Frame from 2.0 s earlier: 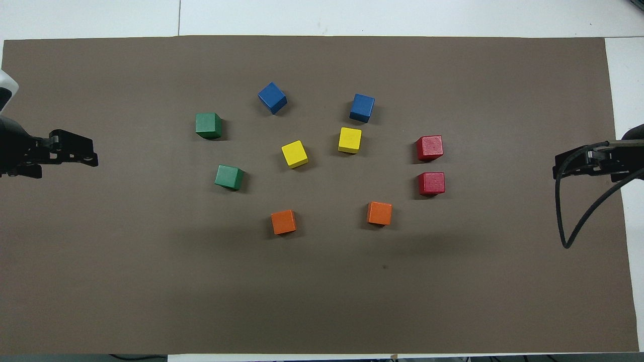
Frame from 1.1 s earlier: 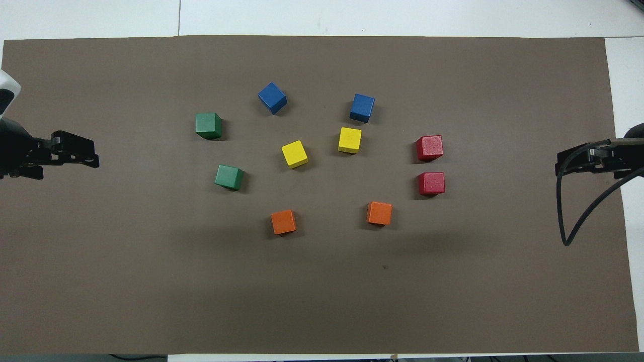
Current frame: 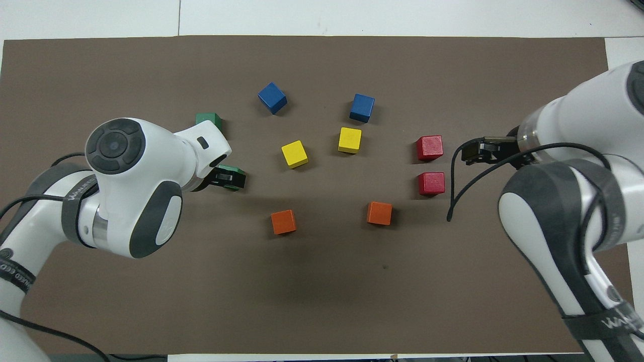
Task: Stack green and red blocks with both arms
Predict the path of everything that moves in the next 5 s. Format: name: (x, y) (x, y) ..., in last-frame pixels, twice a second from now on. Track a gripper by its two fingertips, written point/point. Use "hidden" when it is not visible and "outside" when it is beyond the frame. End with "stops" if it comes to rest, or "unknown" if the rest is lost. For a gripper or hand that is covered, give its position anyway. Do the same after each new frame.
green block: (228, 177) (228, 177) (228, 177) (230, 178) (232, 180) (211, 176) (126, 166) (80, 181) (85, 185) stops
red block: (432, 183) (432, 183) (432, 183) (432, 183) (432, 183) (450, 178) (516, 161) (533, 160) (522, 161) (516, 162) (516, 162)
robot's left gripper: (234, 179)/(196, 174) (243, 176)/(209, 166) (245, 174)/(212, 165) (246, 179)/(214, 170) (240, 178)/(221, 173) (235, 175)/(216, 171) (137, 161)/(115, 161) (85, 178)/(65, 180) (101, 182)/(81, 184) (105, 182)/(77, 183) (102, 141)/(64, 137)
robot's right gripper: (516, 164)/(470, 159) (472, 169)/(432, 165) (458, 180)/(420, 177) (452, 183)/(416, 180) (445, 183)/(411, 180) (450, 183)/(429, 180) (539, 157)/(515, 157) (544, 159)/(522, 160) (533, 158)/(512, 159) (527, 159)/(507, 161) (546, 160)/(509, 163)

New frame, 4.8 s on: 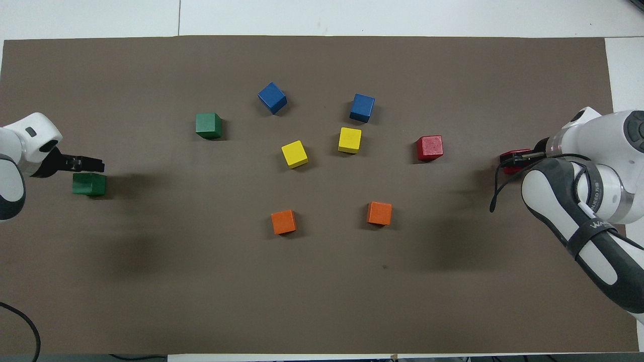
green block: (208, 125) (208, 125) (208, 125) (208, 125) (208, 125) (208, 125) (210, 125) (203, 124) (134, 133) (66, 160) (67, 182)
red block: (430, 148) (430, 148) (430, 148) (430, 148) (430, 148) (430, 148) (433, 150) (476, 153) (530, 156) stops
robot's left gripper: (99, 166)/(64, 166) (160, 123)/(121, 123) (214, 125)/(178, 128) (221, 122)/(187, 126) (222, 121)/(188, 125) (221, 121)/(188, 125) (221, 123)/(196, 126) (220, 125)/(201, 127) (142, 126)/(120, 127) (90, 162)/(69, 160) (81, 186)/(61, 184)
robot's right gripper: (535, 160)/(504, 162) (546, 156)/(504, 156) (479, 142)/(439, 141) (463, 136)/(425, 135) (454, 136)/(418, 135) (447, 142)/(412, 141) (438, 147)/(416, 147) (480, 146)/(456, 146) (554, 149)/(531, 151) (541, 153)/(519, 156) (544, 156)/(522, 157)

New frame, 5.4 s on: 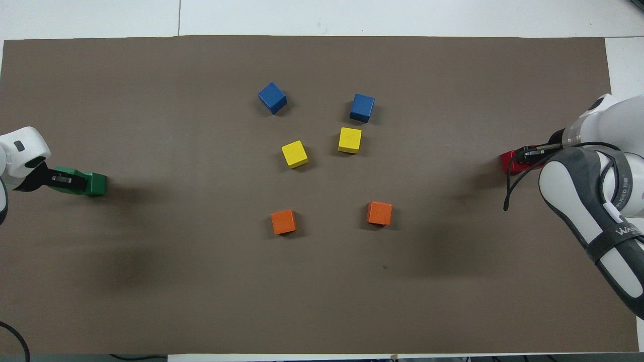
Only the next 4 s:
robot's left gripper: (81, 183)/(61, 180) (82, 182)/(60, 179) (84, 183)/(61, 179) (98, 191)/(62, 185) (90, 186)/(53, 180) (39, 155)/outside (55, 162)/(4, 163) (54, 181)/(0, 180) (61, 184)/(8, 183)
robot's right gripper: (541, 157)/(519, 159) (540, 157)/(518, 159) (539, 158)/(517, 159) (549, 156)/(512, 159) (548, 152)/(510, 155) (568, 150)/(524, 154) (606, 170)/(555, 174) outside/(596, 179) outside/(594, 178)

